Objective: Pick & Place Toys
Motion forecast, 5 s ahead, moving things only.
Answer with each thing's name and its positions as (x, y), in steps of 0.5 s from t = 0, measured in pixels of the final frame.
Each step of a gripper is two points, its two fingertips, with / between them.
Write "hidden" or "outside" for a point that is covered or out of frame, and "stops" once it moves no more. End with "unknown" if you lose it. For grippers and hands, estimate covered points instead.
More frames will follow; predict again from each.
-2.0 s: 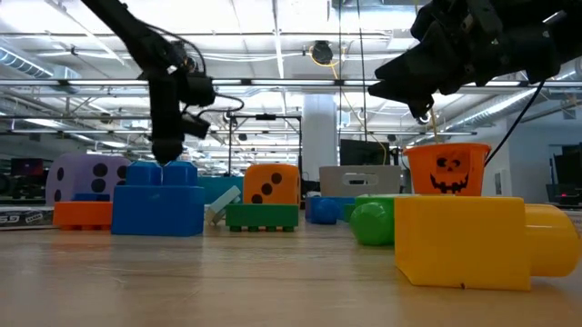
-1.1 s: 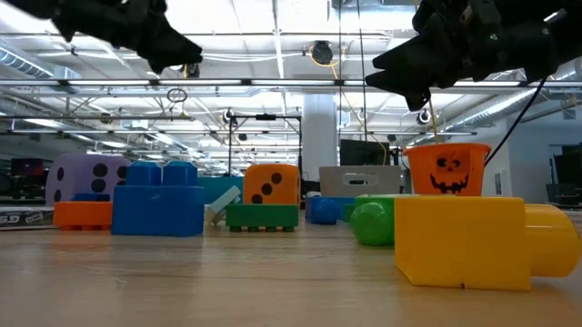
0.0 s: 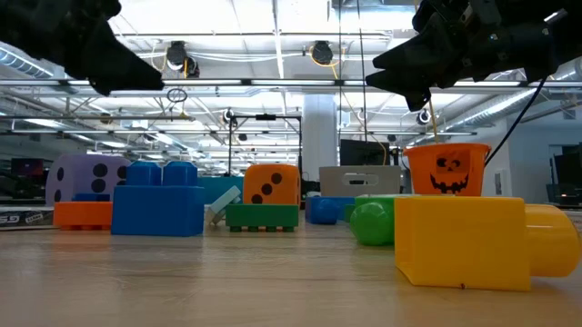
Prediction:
robot's left gripper: (165, 84)/(162, 76) (148, 78)/(145, 74) (139, 99)/(134, 97) (139, 97)/(134, 95) (150, 75)/(143, 66) (151, 80)/(144, 72) (126, 125)/(119, 120) (127, 120)/(118, 119) (99, 112)/(107, 106) (67, 135)/(73, 134) (79, 139)/(85, 138)
robot's right gripper: (371, 63)/(365, 80) (371, 63)/(365, 80) (371, 63)/(365, 80) (371, 63)/(365, 80) (370, 64)/(364, 80) (368, 53)/(362, 70) (368, 56)/(363, 73) (369, 60)/(363, 76) (370, 62)/(364, 78) (379, 82)/(373, 98) (382, 70)/(376, 87)

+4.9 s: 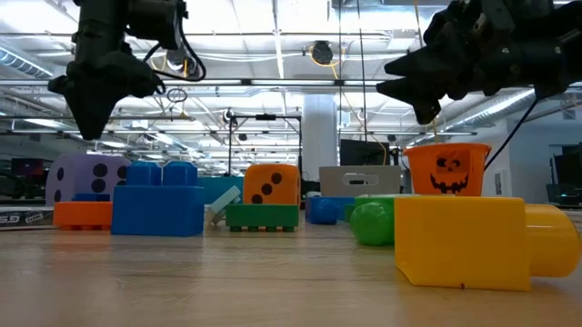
robot's left gripper: (78, 138)/(83, 137) (86, 141)/(92, 140) (88, 141)/(97, 140) (101, 143)/(110, 141) (103, 143)/(114, 141) (94, 144)/(116, 141) (83, 141)/(116, 137) (72, 151)/(105, 156) (85, 154)/(114, 156) (82, 161)/(111, 164) (81, 174)/(111, 174)

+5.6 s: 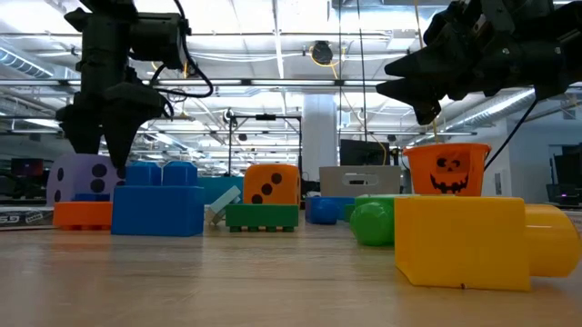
purple foam die: (89, 188) (89, 188) (95, 185) (130, 157) (190, 105) (219, 114) (223, 153) (224, 168) (220, 171) (220, 175) (219, 184)
robot's left gripper: (85, 177)/(113, 175) (88, 177)/(114, 176) (86, 177)/(113, 176) (122, 149)/(148, 138) (190, 84)/(211, 65) (212, 109)/(231, 102) (214, 142)/(233, 139) (215, 155)/(235, 154) (211, 156)/(231, 156) (210, 166)/(231, 167) (209, 169)/(231, 171)

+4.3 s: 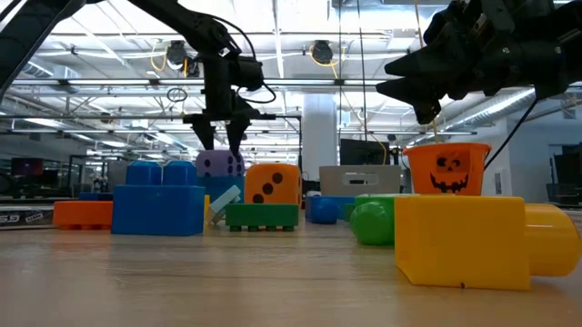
purple foam die: (220, 171) (219, 181) (219, 188) stops
robot's left gripper: (210, 156)/(231, 156) (209, 169)/(230, 171) (206, 170)/(232, 171) (207, 169)/(232, 171) (227, 122)/(249, 119) (265, 105)/(287, 91) (286, 51)/(290, 11) (283, 11)/outside (282, 1)/outside (283, 29)/outside (250, 110)/(272, 101)

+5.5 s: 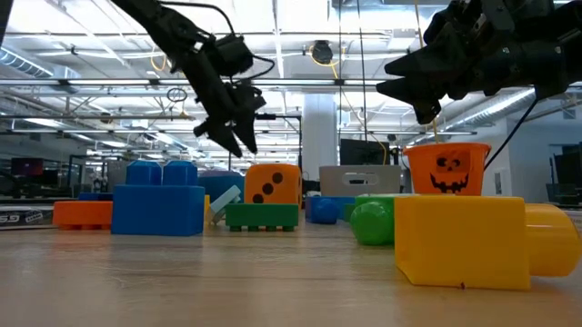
robot's left gripper: (242, 156)/(255, 153) (246, 171)/(258, 167) (244, 169)/(257, 169) (240, 172)/(252, 172) (238, 170)/(250, 171) (266, 151)/(276, 148) (271, 89)/(278, 77) (250, 12)/outside (249, 3)/outside (250, 11)/outside (252, 23)/(249, 3)
robot's right gripper: (382, 70)/(376, 87) (382, 70)/(376, 88) (382, 70)/(376, 88) (382, 70)/(376, 88) (382, 70)/(376, 87) (382, 70)/(376, 88) (382, 70)/(376, 88) (380, 55)/(373, 74) (380, 25)/(372, 47) (367, 76)/(364, 92) (413, 139)/(402, 148)

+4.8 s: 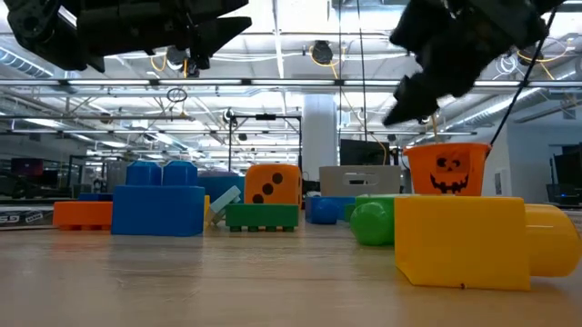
orange toy block: hidden hidden hidden hidden hidden hidden hidden hidden (406, 166) (362, 92) (345, 67)
robot's left gripper: (251, 18)/outside (253, 27)/(249, 8) (253, 33)/(251, 15) (254, 34)/(251, 16) (254, 37)/(251, 19) (254, 38)/(251, 20) (254, 38)/(251, 20) (254, 40)/(251, 23) (254, 42)/(252, 24) (253, 52)/(254, 30) (285, 66)/(289, 41)
robot's right gripper: (397, 115)/(388, 127) (427, 170)/(413, 175) (424, 175)/(418, 176) (435, 171)/(415, 178) (454, 221)/(424, 221) (445, 225)/(422, 222) (425, 219)/(416, 218) (423, 218)/(414, 217) (415, 178)/(407, 177) (366, 84)/(363, 83) (348, 70)/(348, 67)

